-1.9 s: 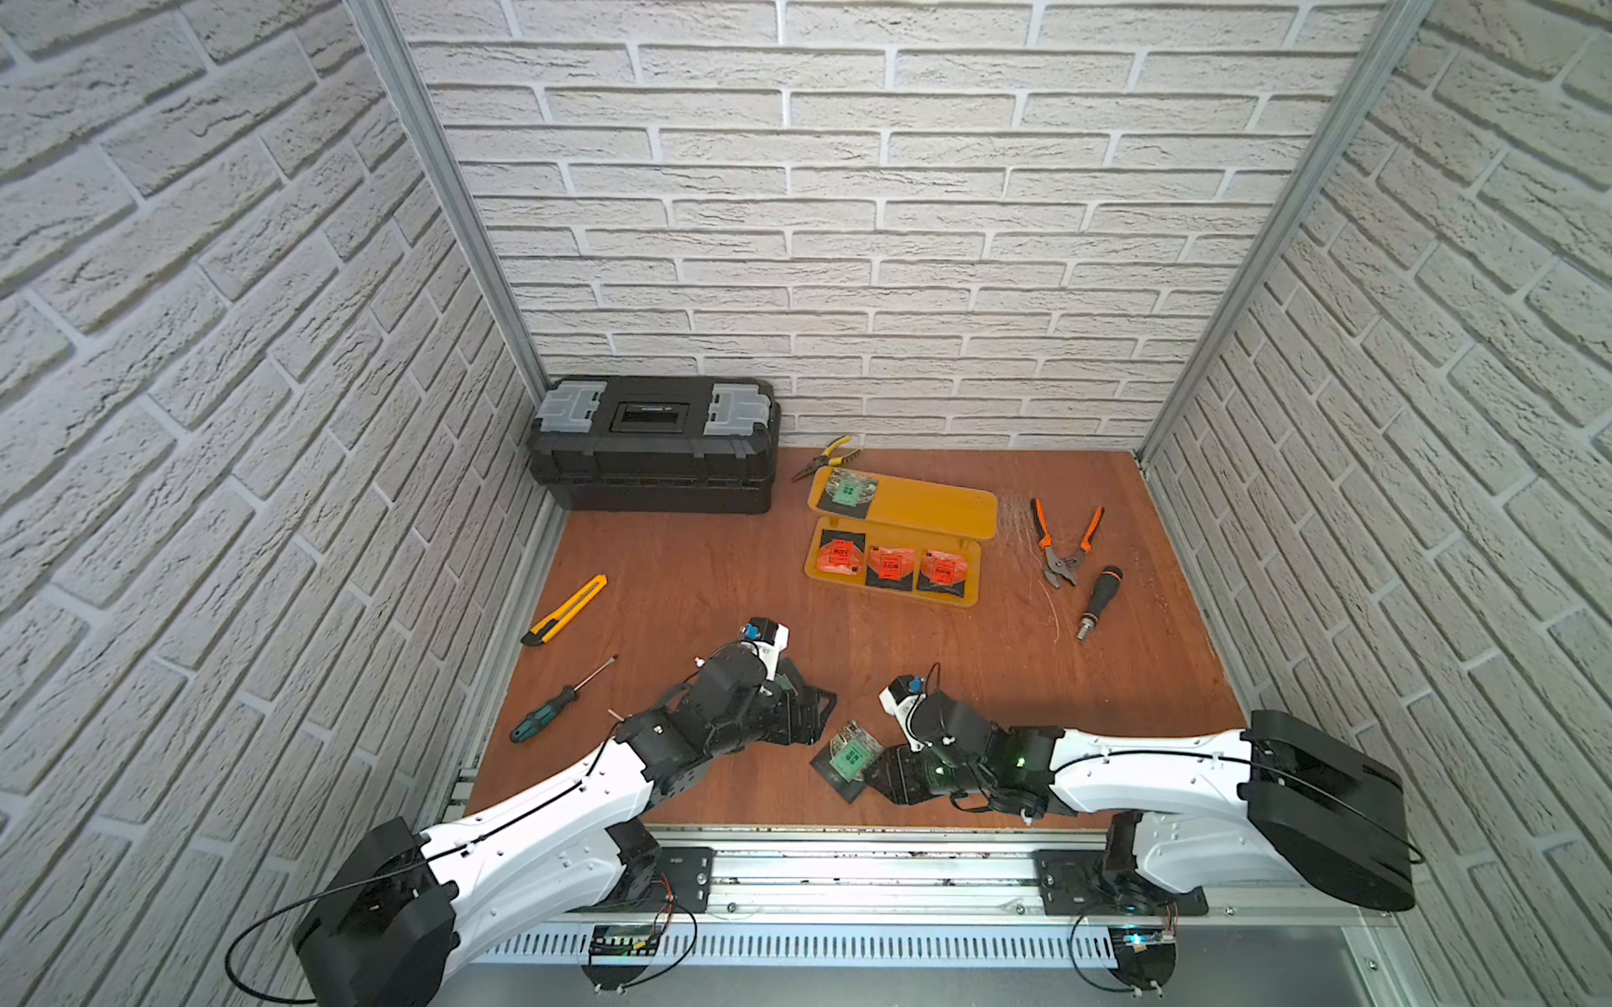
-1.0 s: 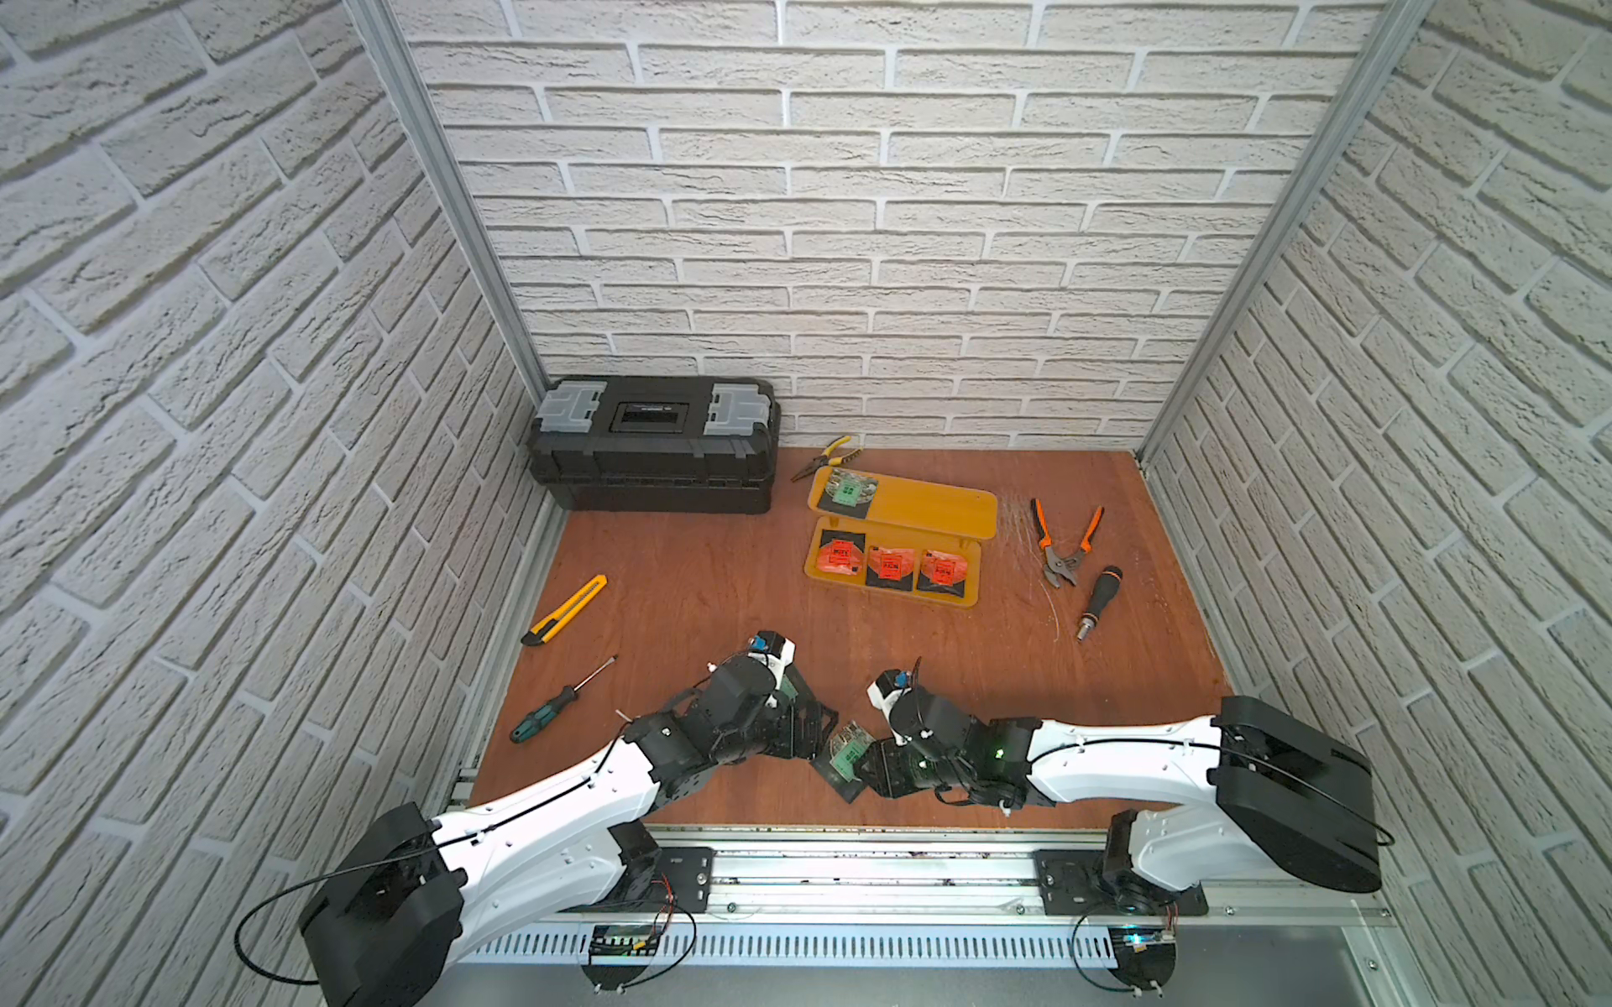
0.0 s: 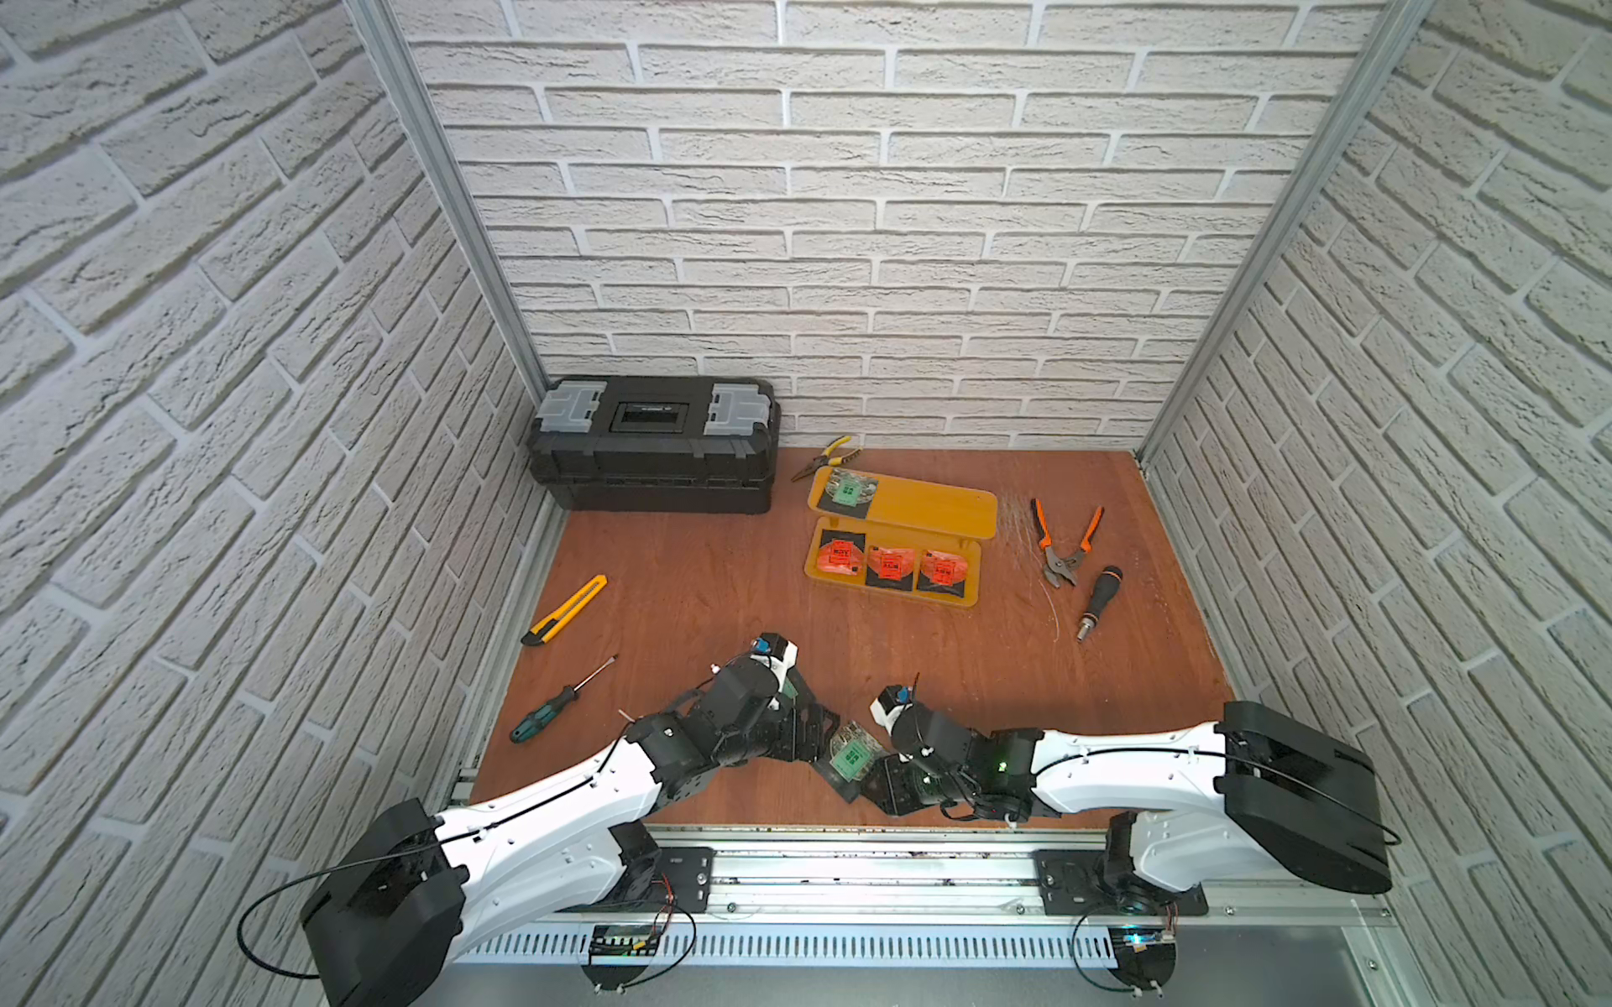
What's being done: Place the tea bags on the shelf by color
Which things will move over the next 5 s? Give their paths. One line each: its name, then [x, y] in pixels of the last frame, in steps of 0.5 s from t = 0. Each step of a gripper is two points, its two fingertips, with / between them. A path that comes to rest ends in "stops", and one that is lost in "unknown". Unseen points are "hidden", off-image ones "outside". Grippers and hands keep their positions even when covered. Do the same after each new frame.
robot's left gripper: [783, 712]/[837, 720] [785, 717]/[839, 727] [783, 727]/[835, 735] [783, 731]/[830, 735] [784, 731]/[830, 735] [793, 732]/[832, 735] [813, 731]/[842, 733] stops
robot's right gripper: [859, 790]/[875, 785] [859, 788]/[876, 783] [853, 770]/[870, 766] [850, 761]/[865, 757] stops

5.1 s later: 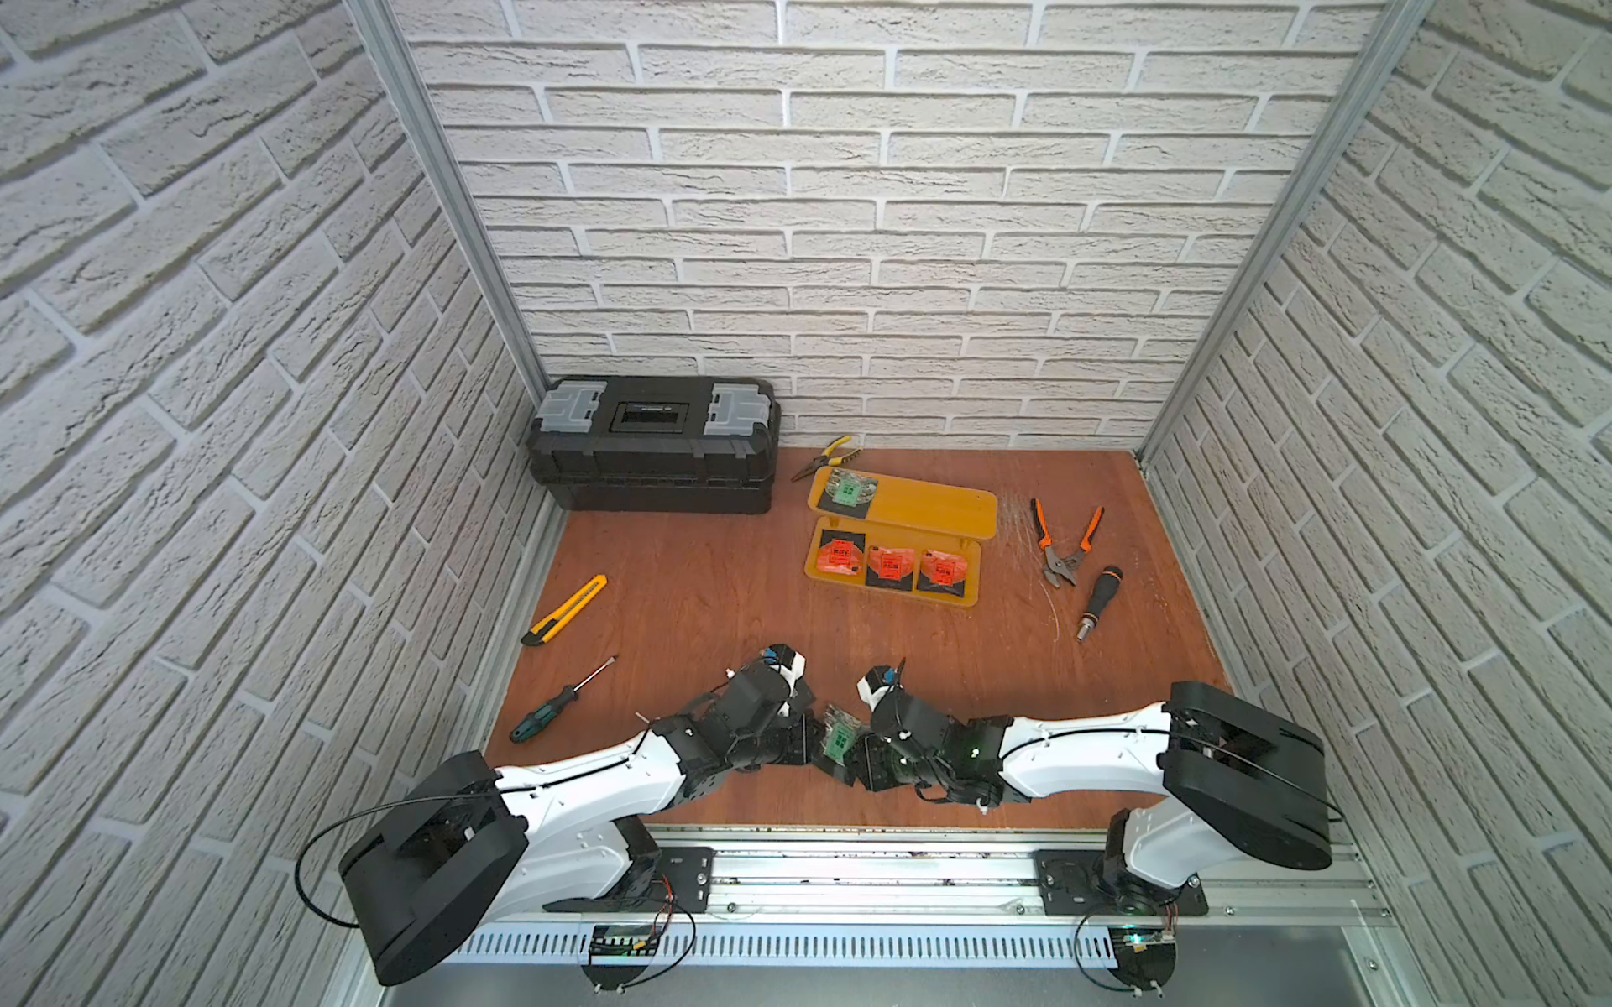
green tea bag: [841, 745] [841, 743] [843, 731] [853, 697] [864, 643] [879, 578] [892, 538] [904, 508] stops
robot's left gripper: [821, 732]/[825, 732] [821, 732]/[823, 732] [826, 721]/[827, 721] [842, 685]/[844, 685] [854, 633]/[855, 633] [864, 566]/[865, 566] [873, 516]/[874, 516] [895, 498]/[896, 498] [907, 485]/[909, 484] [899, 489]/[900, 489] [889, 489]/[890, 489]
robot's right gripper: [845, 760]/[858, 757] [849, 760]/[864, 758] [870, 741]/[898, 734] [907, 725]/[952, 713] [933, 720]/[993, 707] [950, 713]/[1009, 703] [952, 714]/[1012, 704] [958, 714]/[1018, 704] [968, 717]/[1027, 709] stops

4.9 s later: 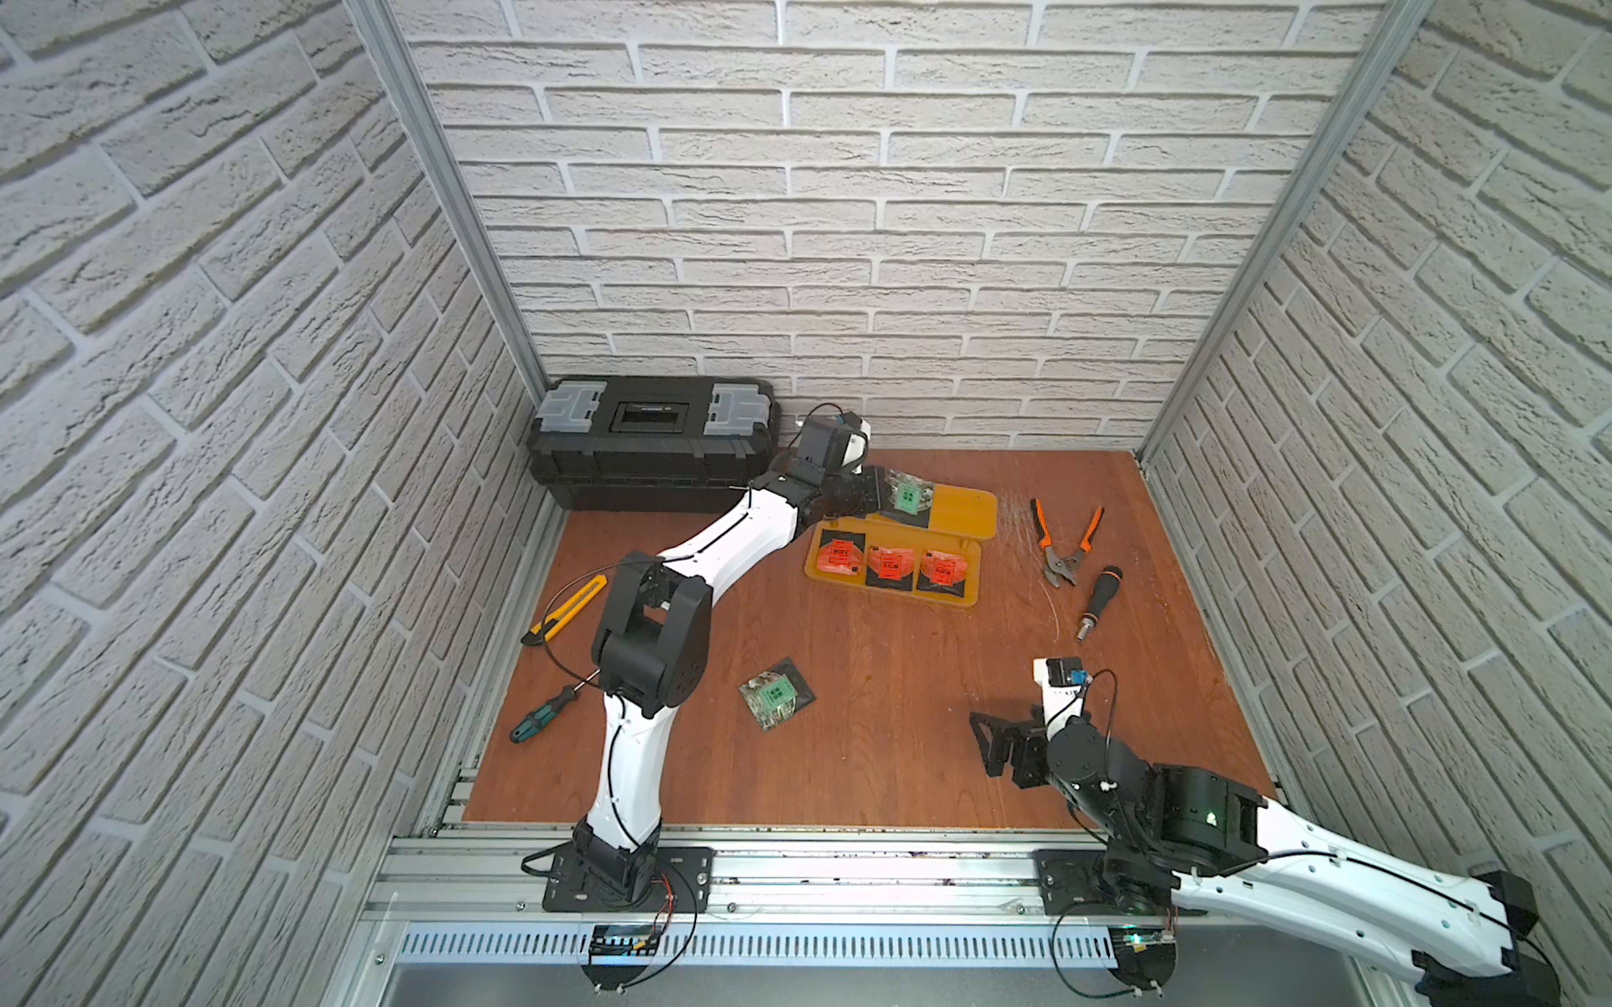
robot's left gripper: [891, 490]/[892, 490] [887, 492]/[888, 492] [882, 488]/[888, 487] [880, 489]/[889, 488] [876, 485]/[891, 482] [842, 496]/[876, 491] [789, 558]/[839, 554] [752, 622]/[806, 615] [732, 676]/[786, 664] [730, 703]/[784, 690] [741, 696]/[793, 684]
robot's right gripper: [973, 717]/[1032, 710] [973, 718]/[1032, 711] [973, 718]/[1032, 712] [973, 718]/[1032, 712] [972, 719]/[1031, 712] [934, 728]/[991, 710] [875, 734]/[928, 708] [841, 739]/[892, 712] [829, 737]/[880, 711] stops

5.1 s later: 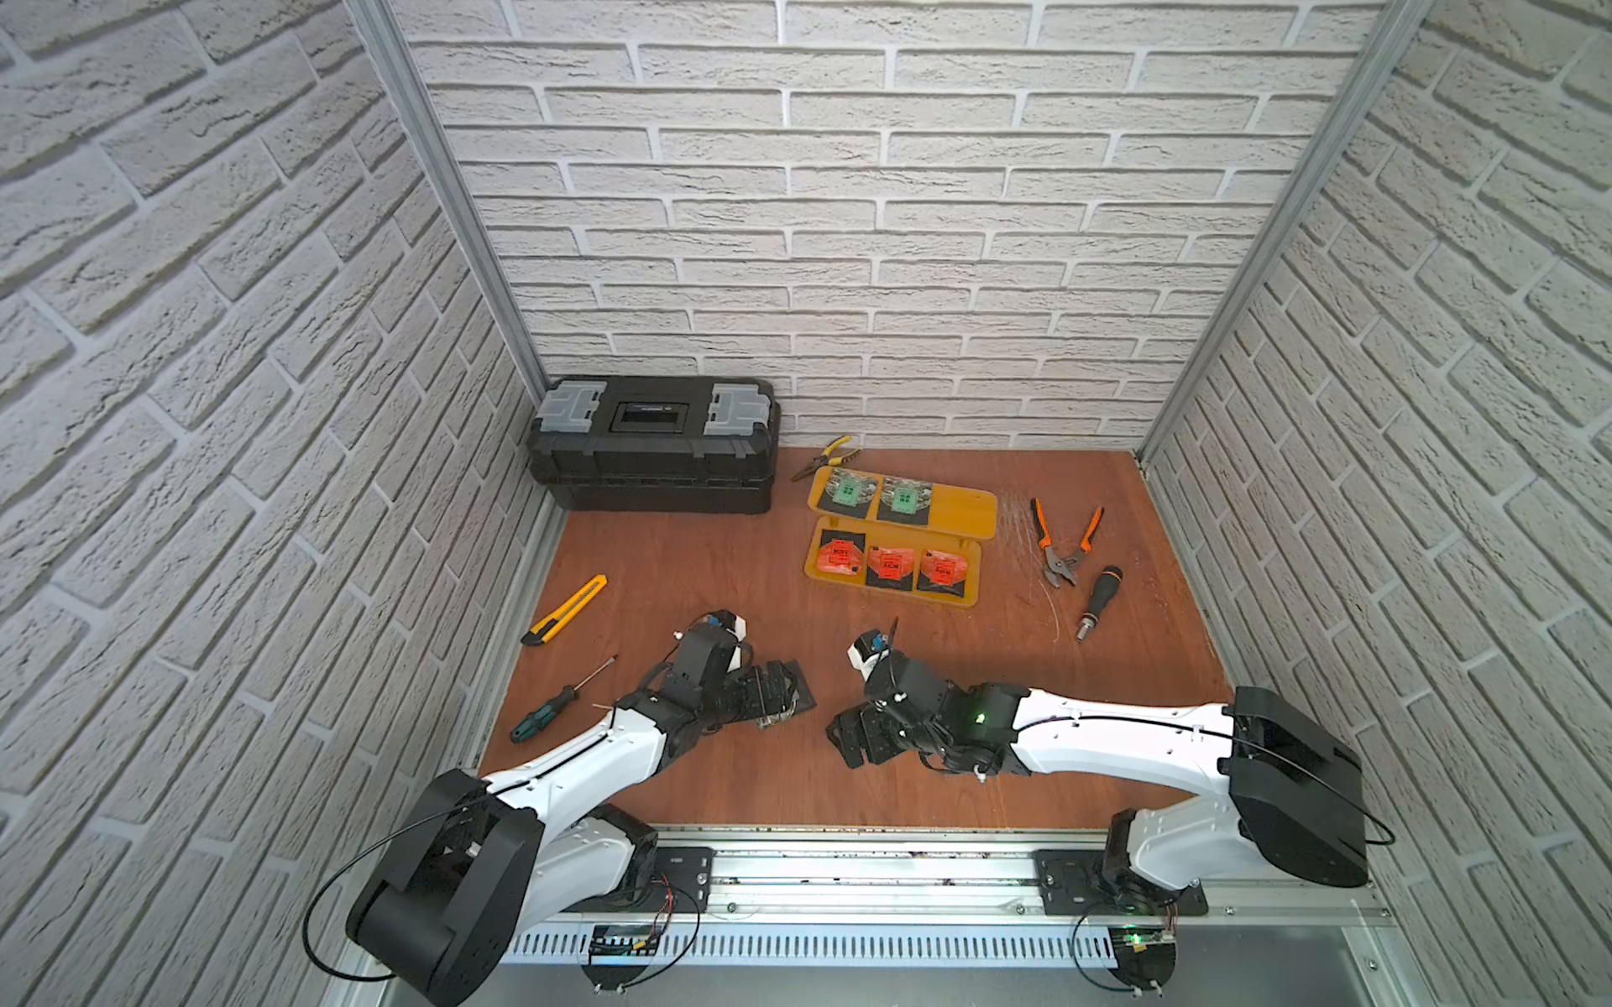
robot's left gripper: [744, 694]/[795, 682] [765, 678]/[813, 669] [786, 677]/[833, 673] [779, 669]/[828, 663] [764, 687]/[812, 681] [762, 701]/[802, 695] stops
robot's right gripper: [829, 731]/[880, 708] [838, 728]/[887, 708] [845, 727]/[892, 710] [835, 732]/[876, 717] [815, 721]/[851, 710] [816, 717]/[845, 711] [813, 713]/[838, 708] [809, 709]/[831, 705] [808, 710]/[827, 708] [803, 707]/[819, 706] [804, 705]/[813, 705]

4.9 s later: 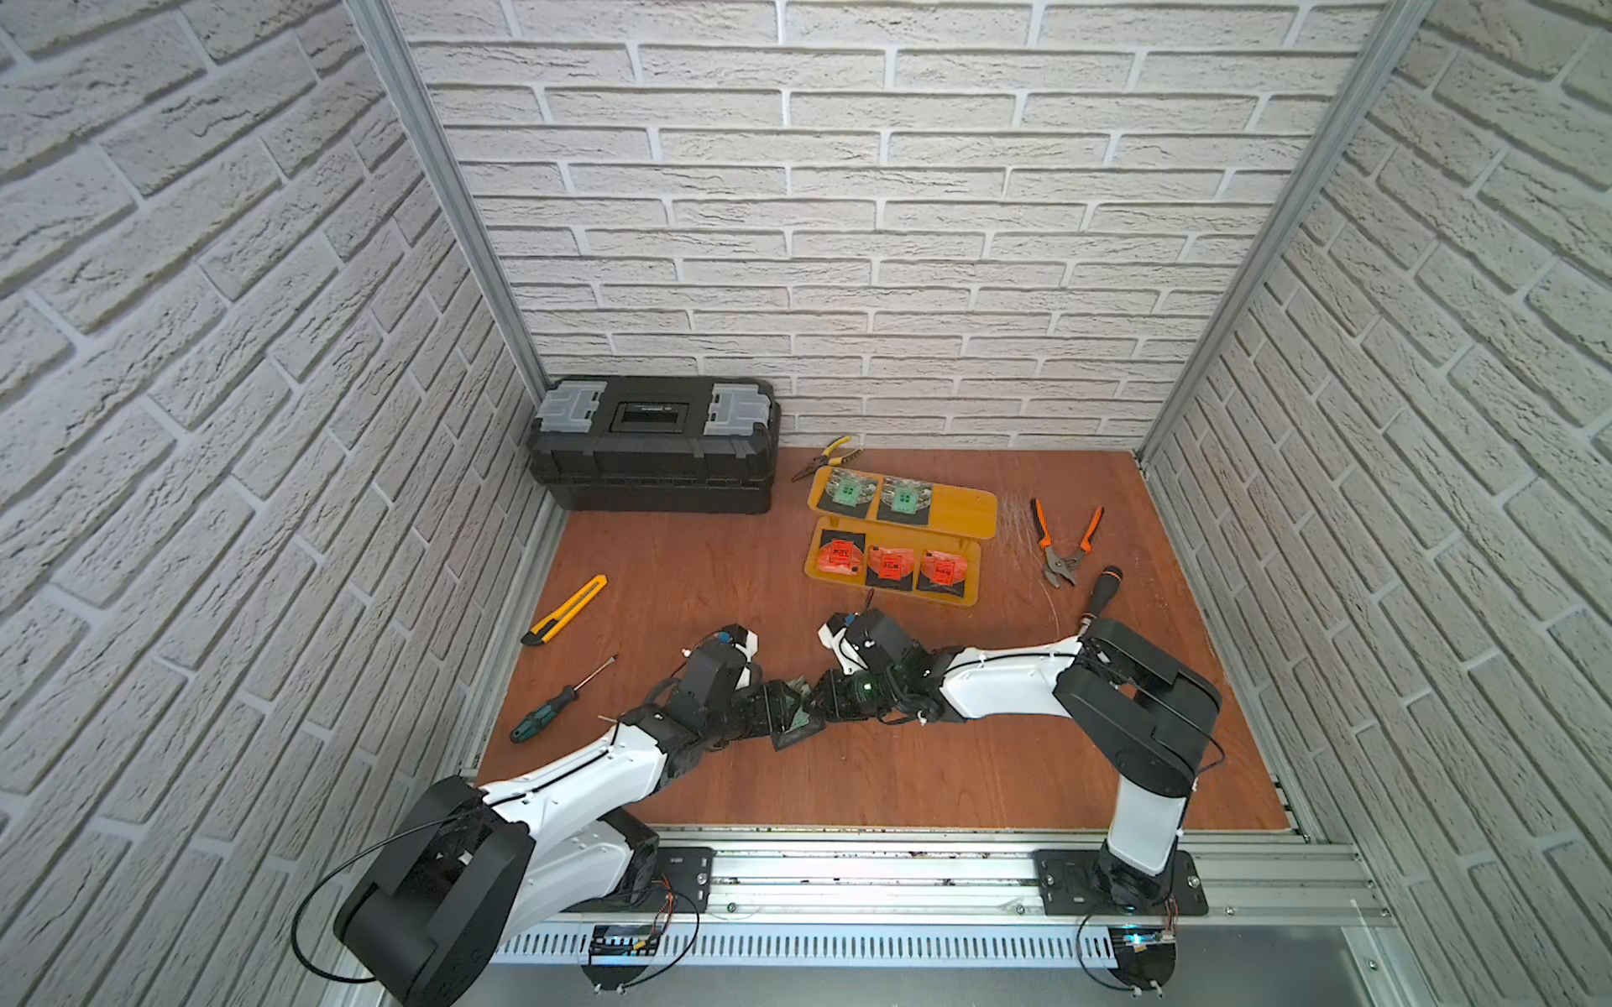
green tea bag: [793, 715] [793, 713] [800, 706] [834, 679] [898, 640] [951, 601] [972, 549] [972, 508] stops
robot's left gripper: [764, 707]/[800, 701] [763, 706]/[802, 700] [751, 686]/[802, 677] [736, 671]/[789, 661] [743, 672]/[795, 666] [753, 667]/[805, 663] stops
robot's right gripper: [804, 706]/[814, 706] [808, 703]/[809, 703] [812, 691]/[813, 691] [847, 674]/[848, 674] [914, 636]/[916, 636] [970, 599]/[972, 599] [990, 547]/[991, 547] [992, 503]/[993, 504] [982, 496]/[983, 497] stops

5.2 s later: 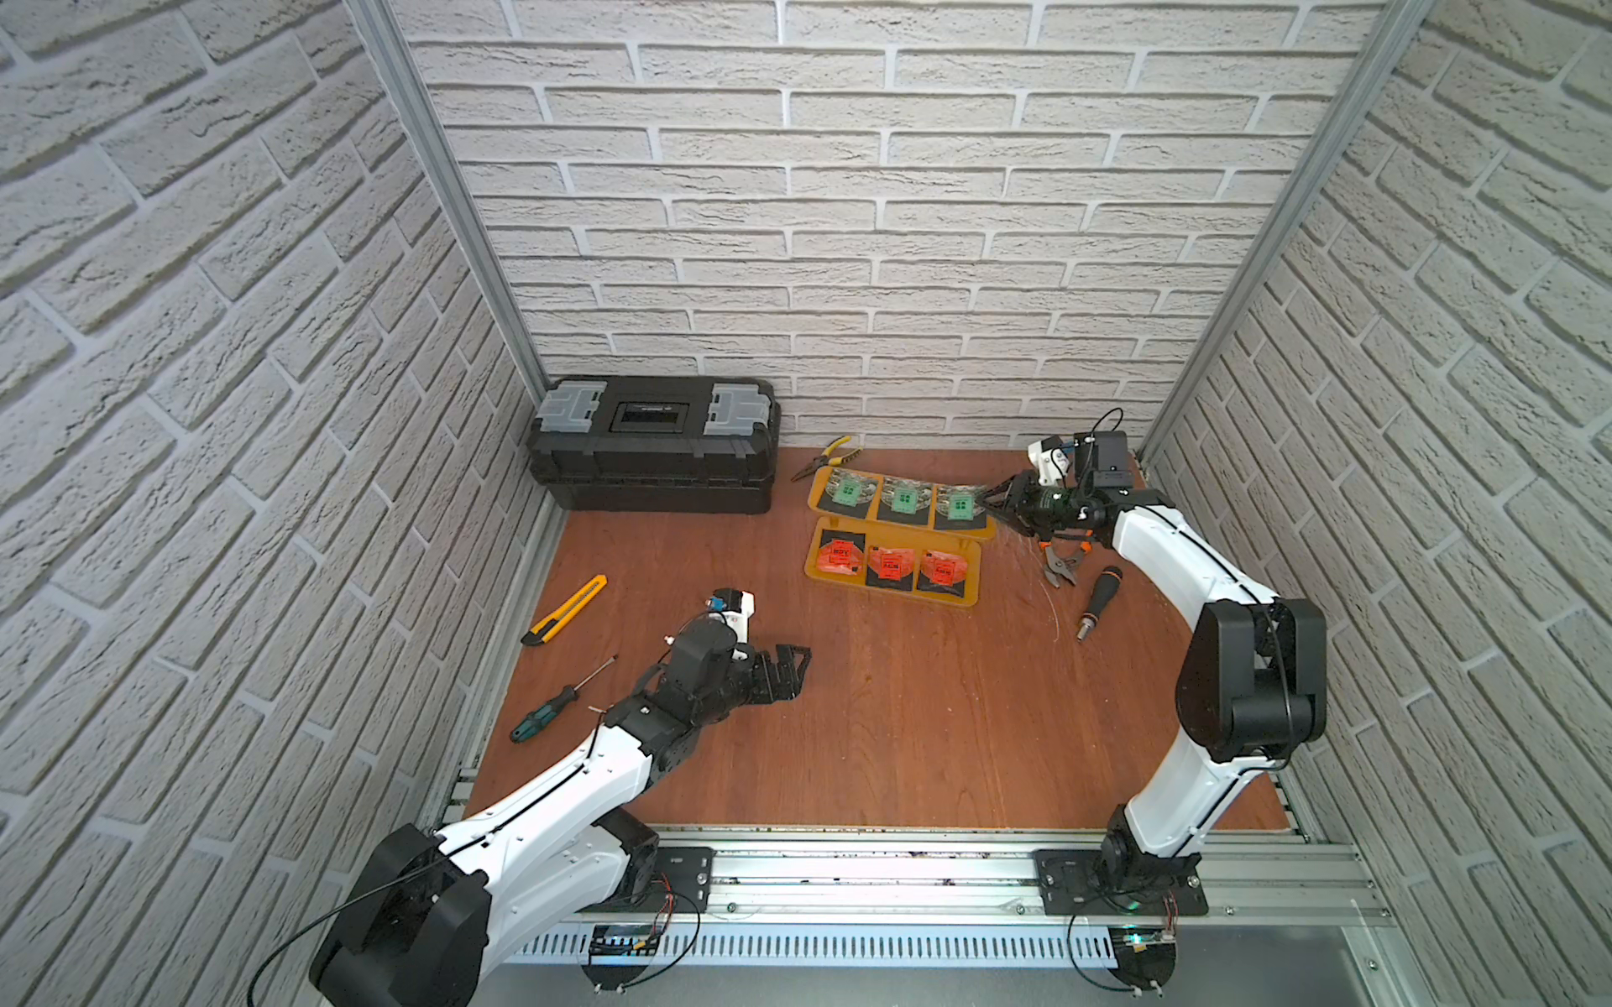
robot's left gripper: [758, 657]/[809, 654] [755, 658]/[807, 656] [718, 620]/[780, 624] [663, 597]/[730, 603] [608, 600]/[677, 599] [608, 610]/[670, 607] [616, 585]/[675, 585] stops
robot's right gripper: [980, 498]/[989, 507] [987, 502]/[1003, 517] [1000, 541]/[1031, 561] [1006, 617]/[1049, 632] [1019, 629]/[1072, 632] [1032, 618]/[1091, 620] [1032, 609]/[1093, 609] [1025, 593]/[1084, 593] [1019, 587]/[1076, 584] stops

